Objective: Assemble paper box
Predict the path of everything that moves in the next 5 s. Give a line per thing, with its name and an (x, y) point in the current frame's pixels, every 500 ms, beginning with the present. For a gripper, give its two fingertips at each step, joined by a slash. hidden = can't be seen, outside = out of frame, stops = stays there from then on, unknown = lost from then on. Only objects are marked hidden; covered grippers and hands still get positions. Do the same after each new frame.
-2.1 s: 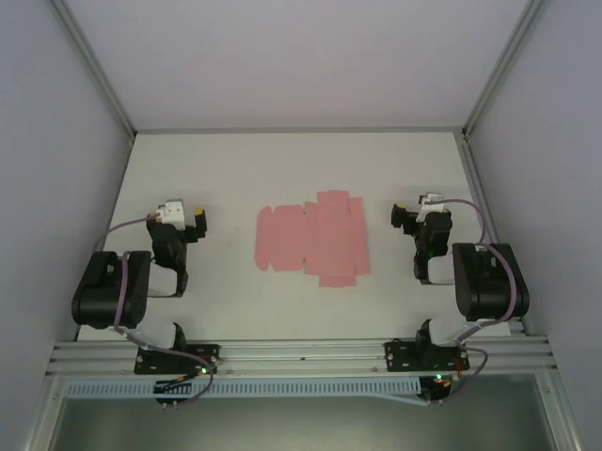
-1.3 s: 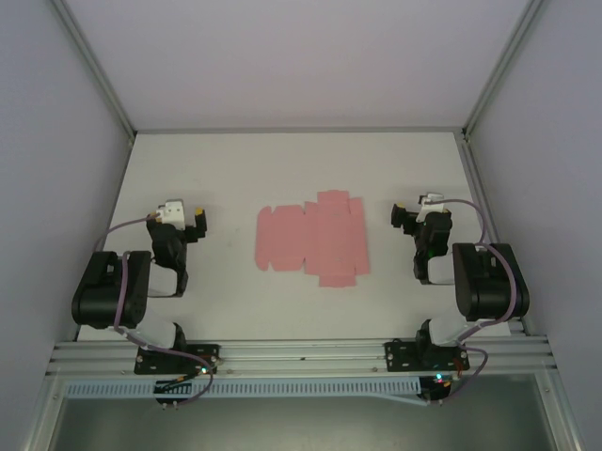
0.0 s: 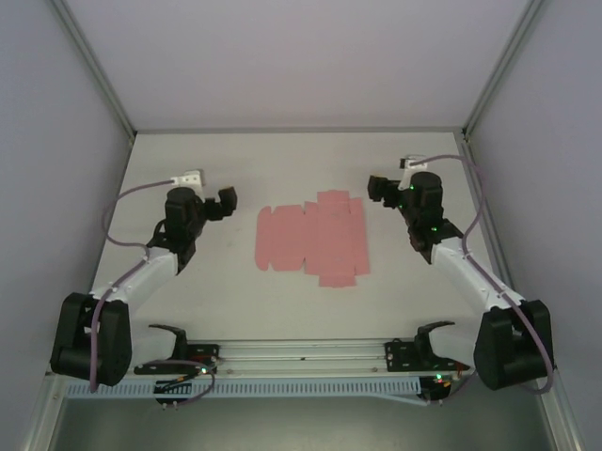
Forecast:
pink paper box: (315, 239) (315, 238) (316, 234) (315, 230) (316, 228) (318, 222) (318, 199) (317, 180) (312, 181) (302, 201) (304, 237)
robot's left gripper: (195, 191)/(227, 185) (224, 218)/(252, 213) (237, 227)/(264, 222) (260, 234)/(282, 230) (273, 223)/(284, 222) (279, 211)/(279, 211) (272, 188)/(272, 188) (264, 186)/(264, 186) (262, 185)/(262, 186) (218, 205)/(246, 200) (199, 217)/(231, 208)
robot's right gripper: (378, 171)/(407, 172) (338, 219)/(352, 221) (347, 222)/(355, 224) (348, 221)/(354, 222) (348, 224)/(355, 225) (350, 220)/(367, 222) (366, 200)/(387, 202) (364, 200)/(372, 197) (367, 199)/(367, 199) (353, 215)/(353, 215) (348, 236)/(348, 236)

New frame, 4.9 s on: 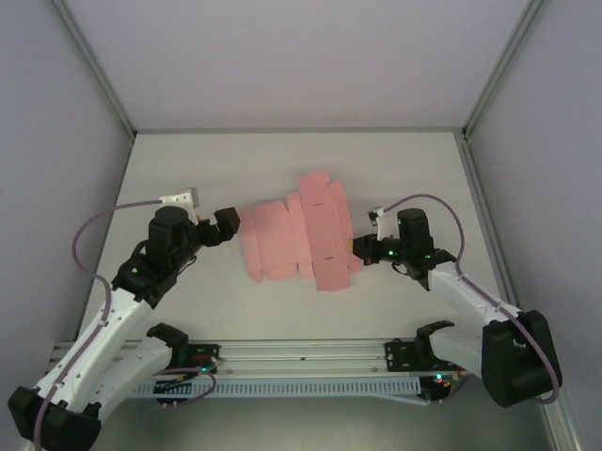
pink paper box: (304, 236) (306, 243) (309, 251) (309, 255) (309, 258) (309, 260) (302, 253) (300, 254) (303, 252) stops
robot's left gripper: (199, 216)/(230, 208) (204, 214)/(236, 207) (210, 213)/(242, 206) (259, 198)/(281, 195) (288, 202)/(300, 200) (294, 219)/(304, 216) (306, 210)/(311, 208) (302, 213)/(311, 210) (232, 215)/(260, 209) (219, 233)/(248, 226) (234, 235)/(261, 232)
robot's right gripper: (349, 239)/(349, 238) (345, 218)/(345, 218) (337, 220)/(337, 220) (337, 221)/(337, 221) (335, 221)/(335, 221) (334, 221)/(334, 221) (335, 222)/(335, 222) (335, 222)/(335, 222) (341, 221)/(341, 221) stops

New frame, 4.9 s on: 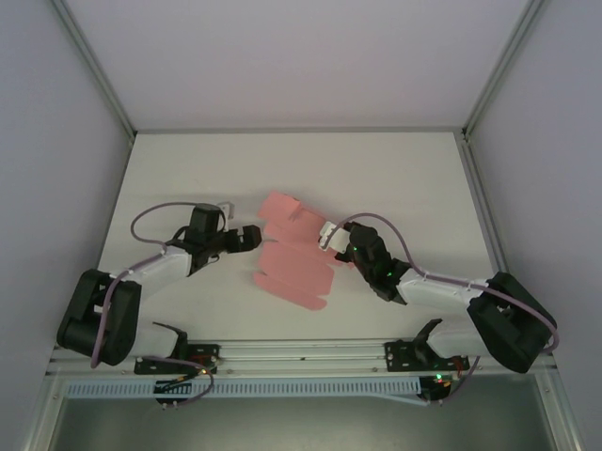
pink paper box: (302, 250) (307, 250) (305, 251) (304, 253) (303, 254) (304, 256) (302, 257) (303, 249) (306, 237) (306, 238) (305, 250)
robot's left gripper: (230, 236)/(257, 231) (242, 232)/(268, 231) (267, 225)/(291, 229) (274, 225)/(278, 225) (285, 227)/(286, 227) (298, 236)/(303, 238) (283, 222)/(305, 229) (230, 210)/(264, 208) (242, 230)/(264, 229) (268, 254)/(271, 254) (269, 257)/(272, 256)
robot's right gripper: (340, 220)/(340, 220) (342, 220)/(342, 220) (340, 221)/(340, 221) (341, 222)/(341, 222) (344, 223)/(344, 223) (345, 225)/(345, 225) (343, 224)/(343, 224) (338, 220)/(338, 220) (330, 197)/(330, 197) (321, 204)/(321, 204) (319, 216)/(319, 216)

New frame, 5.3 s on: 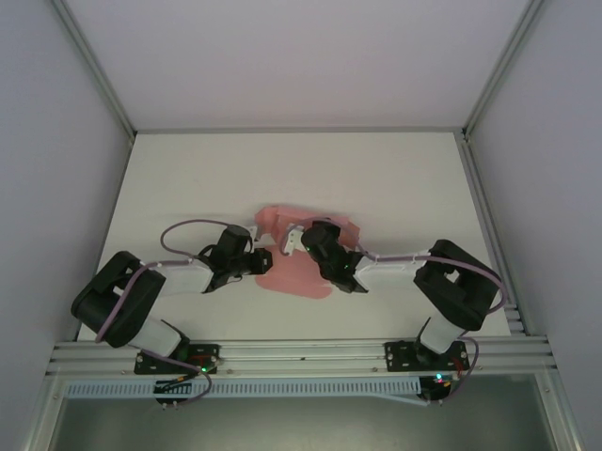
robot's left gripper: (269, 257)/(272, 257) (233, 226)/(262, 222) (214, 217)/(239, 208) (256, 212)/(268, 213) (262, 231)/(272, 234) (269, 224)/(282, 230) (270, 222)/(286, 229) (282, 216)/(287, 218) (279, 216)/(280, 216) (272, 222)/(282, 225) (272, 221)/(284, 223)

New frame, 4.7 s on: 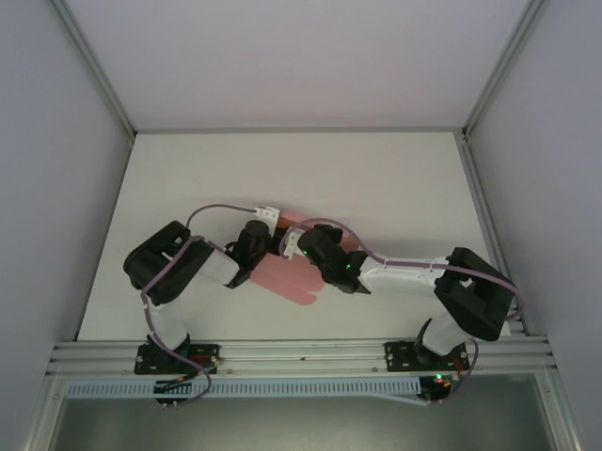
pink paper box: (301, 256) (300, 256) (301, 256) (300, 252) (298, 247) stops
robot's left gripper: (274, 221)/(283, 224) (271, 221)/(282, 223) (279, 220)/(282, 221) (282, 219)/(283, 219) (273, 217)/(273, 217) (271, 213)/(271, 213) (269, 214)/(270, 214) (274, 212)/(274, 212) (273, 211)/(274, 211) (276, 214)/(276, 214) (278, 214)/(279, 214)
robot's right gripper: (318, 224)/(318, 224) (319, 225)/(319, 224) (318, 224)/(318, 224) (318, 224)/(318, 224) (310, 219)/(339, 193) (352, 184)/(390, 181) (331, 205)/(364, 196) (317, 223)/(344, 210) (339, 215)/(372, 203) (337, 209)/(371, 202) (331, 207)/(361, 208)

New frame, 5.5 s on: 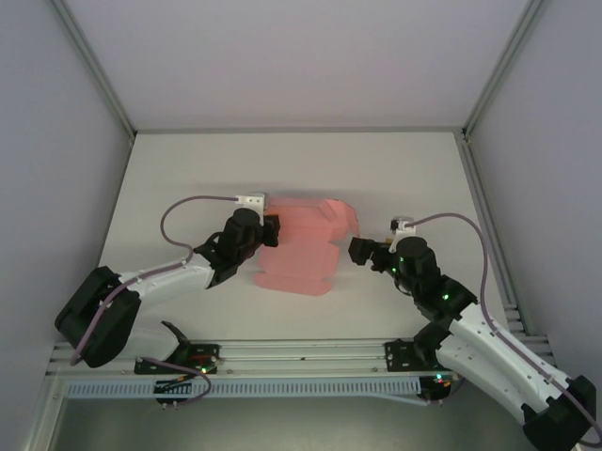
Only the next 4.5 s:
robot's right gripper: (354, 234)/(384, 236) (348, 227)/(379, 231) (328, 218)/(358, 220) (342, 218)/(375, 219) (381, 215)/(416, 220) (351, 217)/(381, 212) (325, 225)/(347, 215) (324, 221)/(347, 211) (318, 227)/(337, 214) (312, 219)/(329, 209)

